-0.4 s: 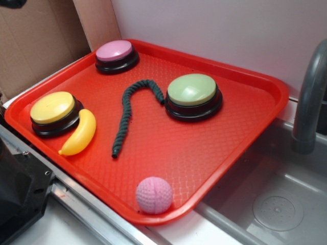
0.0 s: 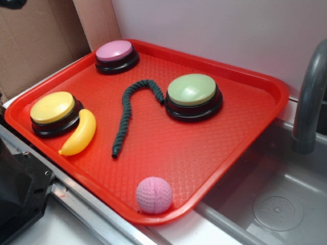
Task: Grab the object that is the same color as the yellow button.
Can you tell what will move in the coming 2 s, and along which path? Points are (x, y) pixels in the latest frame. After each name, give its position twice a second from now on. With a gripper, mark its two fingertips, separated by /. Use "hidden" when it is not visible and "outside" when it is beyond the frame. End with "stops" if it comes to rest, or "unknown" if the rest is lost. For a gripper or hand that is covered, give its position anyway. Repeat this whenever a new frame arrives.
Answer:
robot's right gripper: outside/(15, 7) (24, 54)/(50, 64) (58, 108)/(86, 124) (62, 129)/(94, 144) (69, 141)/(98, 152)

